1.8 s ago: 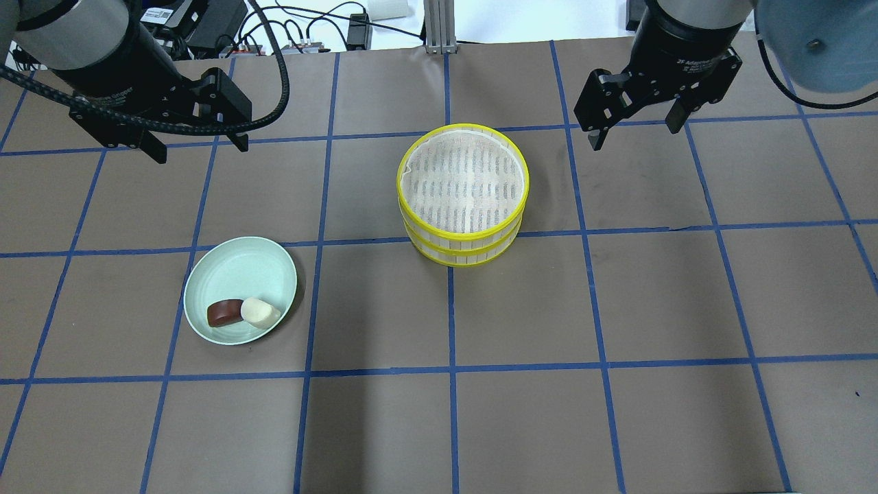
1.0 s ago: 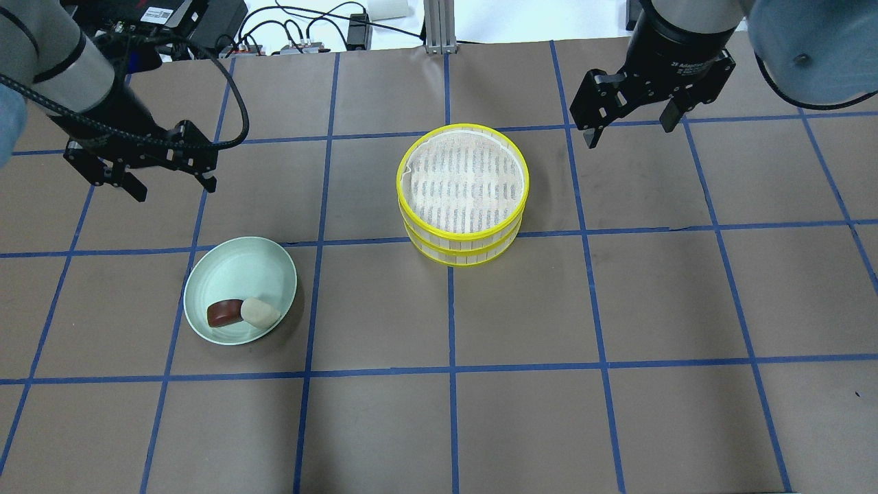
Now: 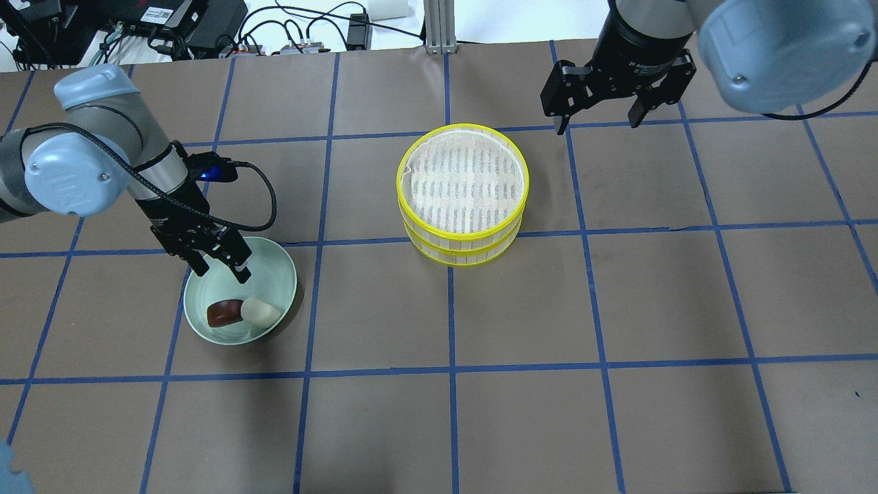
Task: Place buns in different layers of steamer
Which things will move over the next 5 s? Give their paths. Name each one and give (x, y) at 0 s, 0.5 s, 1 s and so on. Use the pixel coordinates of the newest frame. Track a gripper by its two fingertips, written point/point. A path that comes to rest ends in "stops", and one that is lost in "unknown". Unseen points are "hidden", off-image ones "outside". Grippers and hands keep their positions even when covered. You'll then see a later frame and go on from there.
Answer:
yellow-rimmed upper steamer tier: (462, 188) (462, 188) (462, 188) (462, 188) (464, 188) (485, 184) (541, 173) (627, 170) stops
white bun: (259, 313) (259, 313) (259, 313) (259, 313) (259, 313) (260, 313) (265, 317) (268, 299) (265, 263) (277, 228) (350, 202)
robot's left gripper: (206, 273)/(245, 279) (225, 287)/(260, 291) (237, 297)/(272, 300) (241, 294)/(272, 297) (244, 299)/(271, 302) (244, 302)/(274, 305) (255, 304)/(268, 305) (260, 290)/(261, 290) (241, 248)/(242, 248) (262, 216)/(263, 216) (340, 191)/(340, 191)
robot's right gripper: (562, 129)/(630, 123) (515, 136)/(576, 134) (490, 170)/(544, 170) (497, 191)/(540, 190) (520, 191)/(531, 191) (544, 179)/(550, 179) (613, 165)/(619, 164) (697, 160)/(703, 159) stops

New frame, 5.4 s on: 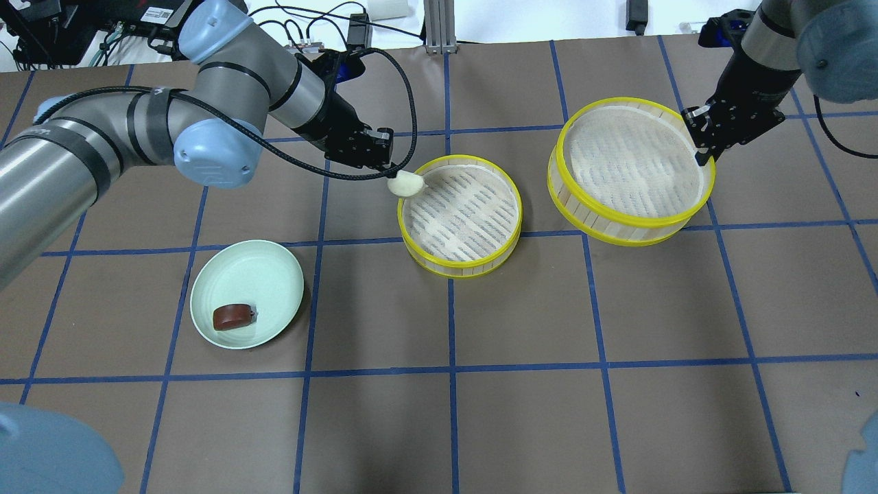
yellow-rimmed upper steamer tier: (631, 172) (632, 172) (633, 171) (604, 167) (531, 170) (472, 185) (460, 194) stops
white bun: (405, 184) (453, 194) (458, 202) (457, 200) (457, 200) hidden hidden hidden hidden hidden hidden
brown bun: (232, 317) (232, 317) (232, 317) (232, 317) (232, 317) (232, 317) (232, 317) (232, 317) (231, 314) (229, 306) (227, 299)
robot's left gripper: (396, 173)/(396, 173) (442, 184)/(443, 184) (438, 195)/(459, 188) (379, 182)/(419, 177) (262, 175)/(305, 178) (193, 232)/(234, 235) (193, 298)/(235, 296) (202, 310)/(243, 304) (210, 316)/(247, 310) (215, 319)/(250, 314) (225, 311)/(239, 309)
robot's right gripper: (700, 161)/(705, 160) (701, 161)/(707, 160) (702, 161)/(707, 160) (683, 158)/(689, 158) (601, 164)/(607, 164) (533, 187)/(539, 187) (525, 194)/(530, 194) stops

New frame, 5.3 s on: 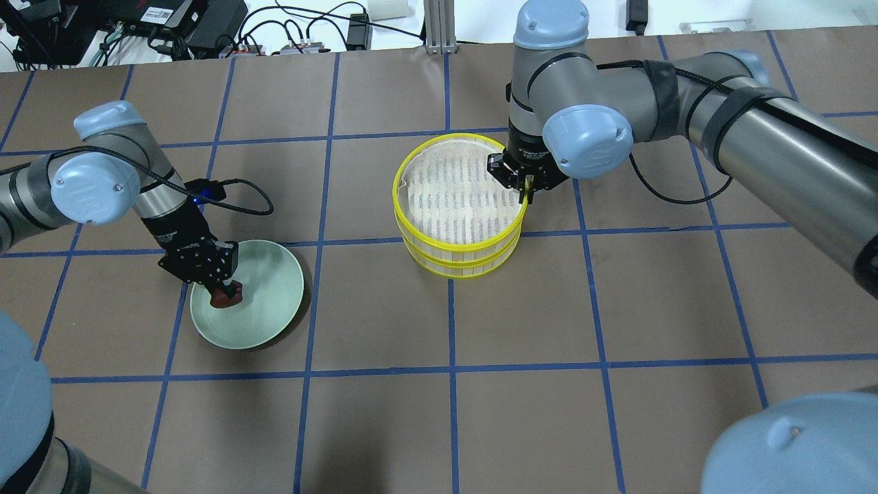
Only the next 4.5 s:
brown bun: (226, 295) (220, 260) (227, 233) (319, 173) (426, 168) (455, 185) (442, 167) (445, 192) (449, 199) (449, 199)
robot's left gripper: (221, 297)/(233, 296) (215, 257)/(223, 256) (253, 208)/(260, 205) (345, 160)/(351, 156) (422, 168)/(428, 163) (449, 196)/(466, 183) (429, 187)/(473, 155) (345, 142)/(395, 121) (237, 140)/(298, 134) (164, 147)/(236, 145)
robot's right gripper: (523, 199)/(529, 199) (517, 199)/(536, 200) (546, 151)/(603, 148) (625, 121)/(692, 113) (601, 123)/(670, 115) (599, 129)/(667, 121) stops

